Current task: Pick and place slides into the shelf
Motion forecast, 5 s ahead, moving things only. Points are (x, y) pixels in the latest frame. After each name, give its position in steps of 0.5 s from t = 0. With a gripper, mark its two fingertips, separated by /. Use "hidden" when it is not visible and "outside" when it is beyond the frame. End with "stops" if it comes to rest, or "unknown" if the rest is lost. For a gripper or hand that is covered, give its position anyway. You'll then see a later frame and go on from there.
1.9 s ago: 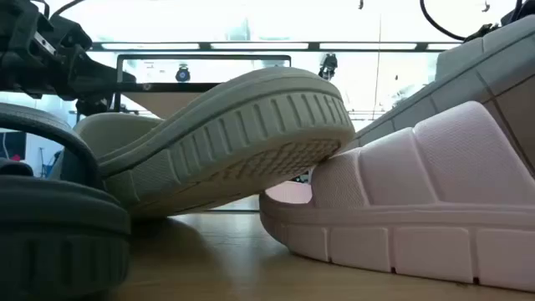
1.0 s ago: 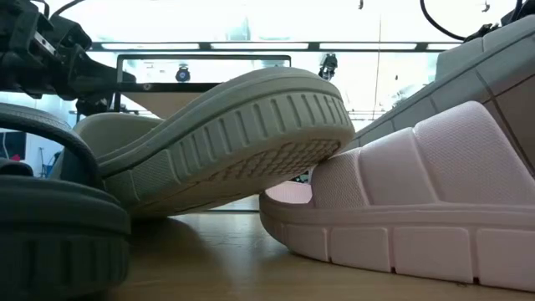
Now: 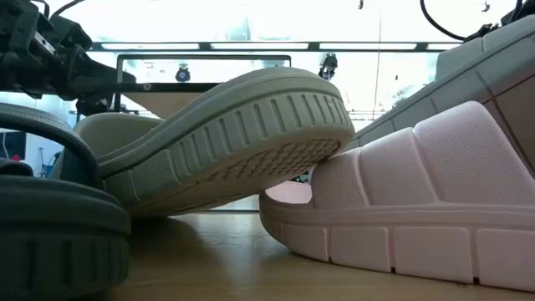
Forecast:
grey slide sandal: (464, 109) (464, 109) (464, 109) (464, 109) (464, 109) (464, 109) (464, 109) (464, 109) (466, 107) (465, 103) (461, 57)
robot's left gripper: (130, 88)/(130, 88) (130, 88)/(130, 88) (130, 88)/(130, 88) (130, 88)/(130, 88) (134, 63)/(134, 63) (136, 72)/(136, 72) (136, 77)/(136, 77) (137, 88)/(137, 88) (138, 95)/(138, 95) stops
robot's right gripper: (429, 97)/(429, 97) (426, 76)/(426, 76) (411, 59)/(411, 59) (407, 6)/(407, 7) (469, 35)/(469, 36) (450, 47)/(450, 49) (411, 37)/(406, 60) (489, 21)/(458, 79) (510, 63)/(469, 120) outside/(515, 102) outside

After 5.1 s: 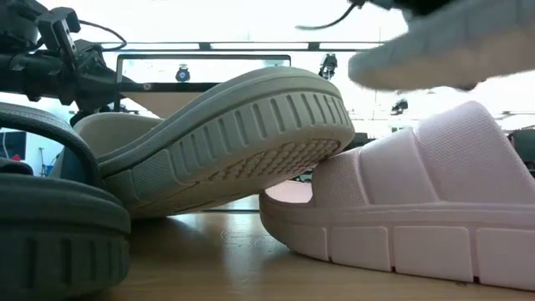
grey slide sandal: (460, 46) (328, 8) (236, 53) hidden hidden hidden hidden hidden hidden hidden hidden
robot's left gripper: (138, 97)/(138, 97) (142, 84)/(142, 84) (142, 84)/(142, 84) (141, 83)/(141, 83) (141, 83)/(141, 83) (141, 83)/(141, 83) (141, 83)/(141, 83) (142, 75)/(142, 75) (143, 60)/(143, 60) (144, 63)/(144, 63) (145, 65)/(145, 65)
robot's right gripper: outside outside (242, 35)/(242, 36) (248, 75)/(249, 76) (235, 92)/(235, 93) (234, 101)/(235, 102) (241, 97)/(251, 107) (282, 99)/(292, 103) (305, 115)/(308, 116) (296, 124)/(299, 125) (285, 131)/(288, 132)

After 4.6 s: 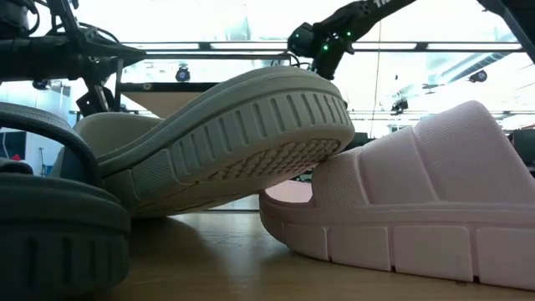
robot's left gripper: (144, 64)/(144, 64) (145, 65)/(145, 65) (146, 67)/(146, 67) (147, 71)/(147, 71) (144, 65)/(144, 65) (135, 54)/(135, 54) (78, 48)/(78, 48) outside outside outside outside
robot's right gripper: (294, 125)/(296, 126) (285, 129)/(288, 130) (306, 94)/(308, 95) (319, 12)/(327, 21) outside outside outside (94, 0)/(120, 51) (73, 61)/(98, 98) (107, 32)/(144, 67) (122, 117)/(159, 149)

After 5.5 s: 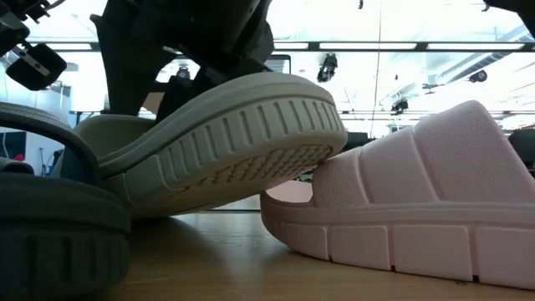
grey slide sandal: (208, 147) (209, 156) (201, 84) hidden hidden hidden hidden (216, 47) (220, 84) (226, 88) (232, 89)
black slide sandal: (50, 209) (50, 209) (13, 198) stops
pink slide sandal: (418, 205) (418, 205) (433, 205) stops
robot's left gripper: outside outside outside outside outside (10, 43)/(10, 43) (41, 60)/(41, 60) (71, 42)/(71, 42) (92, 43)/(92, 43) (98, 64)/(98, 64) (102, 58)/(102, 58)
robot's right gripper: (132, 129)/(159, 152) (139, 154)/(140, 155) (99, 33)/(101, 34) outside outside outside outside (201, 26)/(201, 26) (196, 69)/(196, 70) (207, 83)/(210, 87) (235, 61)/(248, 73)

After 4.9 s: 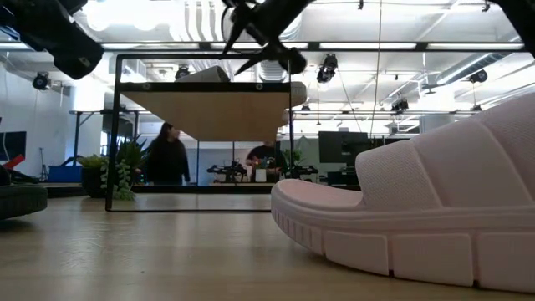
robot's left gripper: (101, 59)/(101, 59) (111, 46)/(111, 46) (151, 48)/(151, 48) (184, 58)/(184, 58) (189, 94)/(189, 94) (193, 105)/(193, 105) (183, 89)/(183, 89) (149, 87)/(149, 87) (142, 91)/(142, 91) (143, 102)/(143, 102) (153, 108)/(153, 108)
robot's right gripper: (224, 62)/(237, 74) (266, 64)/(272, 68) (269, 77)/(269, 77) (273, 84)/(273, 84) (276, 99)/(276, 99) (282, 109)/(282, 109) (302, 104)/(302, 104) (320, 86)/(320, 86) (309, 99)/(309, 99) (302, 101)/(302, 101) (302, 107)/(302, 107)

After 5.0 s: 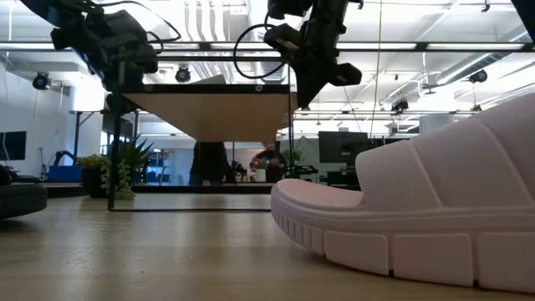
robot's left gripper: (153, 108)/(153, 108) (155, 104)/(155, 104) (148, 101)/(148, 101) (129, 85)/(129, 85) (116, 68)/(116, 68) (119, 76)/(119, 76) (118, 73)/(118, 73) (119, 74)/(119, 74) (120, 76)/(120, 76) (129, 82)/(129, 82) (138, 84)/(138, 84)
robot's right gripper: (302, 107)/(302, 107) (299, 107)/(299, 107) (301, 107)/(301, 107) (352, 71)/(352, 71) (499, 37)/(504, 38) outside outside outside (446, 170)/(447, 171) (406, 156)/(407, 156) (388, 168)/(389, 168)

